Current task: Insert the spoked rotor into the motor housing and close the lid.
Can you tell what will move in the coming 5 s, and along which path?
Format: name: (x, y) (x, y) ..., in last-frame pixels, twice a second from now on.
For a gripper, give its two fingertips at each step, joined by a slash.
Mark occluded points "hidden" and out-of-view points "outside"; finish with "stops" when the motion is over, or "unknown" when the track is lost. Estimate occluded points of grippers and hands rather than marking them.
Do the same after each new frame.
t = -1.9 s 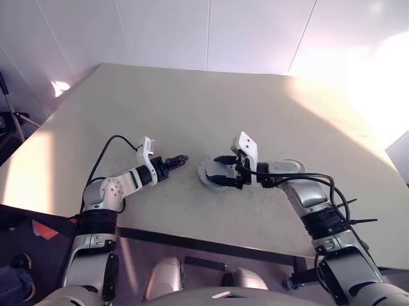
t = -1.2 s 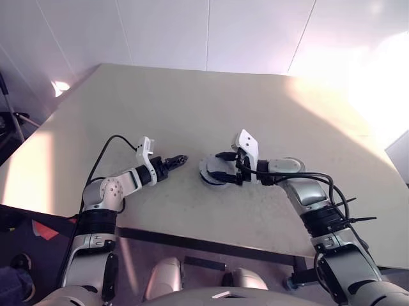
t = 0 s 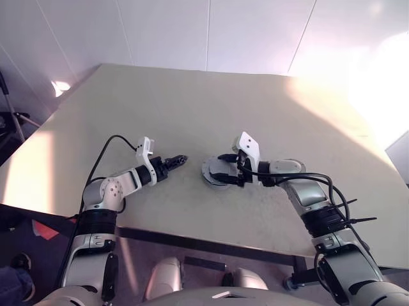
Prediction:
left gripper: (188, 157)/(186, 161) (188, 157)/(186, 161) (194, 159)/(192, 163) (201, 162)/(199, 166) (209, 165)/(206, 169) (208, 165)/(206, 169) (208, 165)/(206, 169) (207, 165)/(205, 169) (207, 164)/(205, 168) (205, 162)/(203, 166) (201, 156)/(198, 161)
right gripper: (210, 175)/(217, 157) (211, 176)/(218, 159) (211, 176)/(218, 159) (211, 176)/(218, 159) (211, 176)/(219, 159) (209, 171)/(218, 153) (213, 160)/(225, 146) (214, 165)/(228, 161) (214, 169)/(231, 176) (210, 166)/(222, 176) (209, 160)/(216, 168)

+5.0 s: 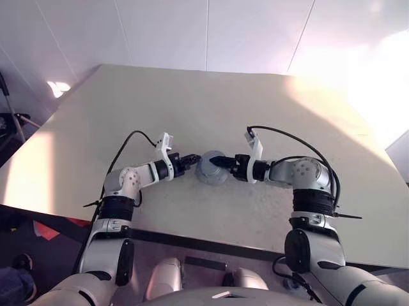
round gray lid: (213, 166) (213, 150) (207, 135) (201, 130) (198, 127) (197, 124) (190, 129) (137, 136) (134, 136) (132, 136) (130, 136)
gray motor housing: (213, 170) (213, 153) (207, 138) (201, 133) (198, 129) (197, 128) (190, 131) (137, 139) (135, 139) (132, 138) (131, 138)
left gripper: (201, 156)/(198, 161) (190, 143)/(187, 149) (189, 132)/(187, 143) (191, 127)/(192, 144) (194, 124)/(194, 140) (192, 122)/(192, 135) (186, 126)/(184, 136) (134, 133)/(135, 140) (138, 126)/(144, 131) (141, 120)/(153, 121) (169, 135)/(185, 142)
right gripper: (209, 160)/(216, 168) (210, 142)/(216, 151) (205, 126)/(211, 136) (199, 121)/(206, 131) (196, 117)/(204, 128) (196, 115)/(204, 127) (199, 102)/(210, 117) (203, 105)/(213, 119) (211, 111)/(225, 117) (220, 117)/(237, 114) (236, 130)/(254, 120)

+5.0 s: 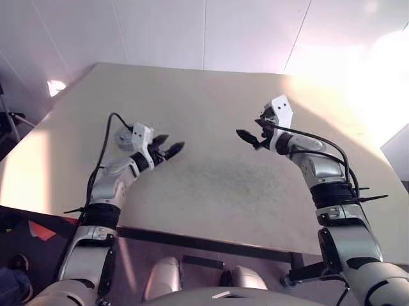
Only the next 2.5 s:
left gripper: (169, 135)/(185, 142) (171, 142)/(186, 151) (171, 139)/(186, 148) stops
right gripper: (236, 130)/(254, 120) (235, 138)/(253, 127) stops

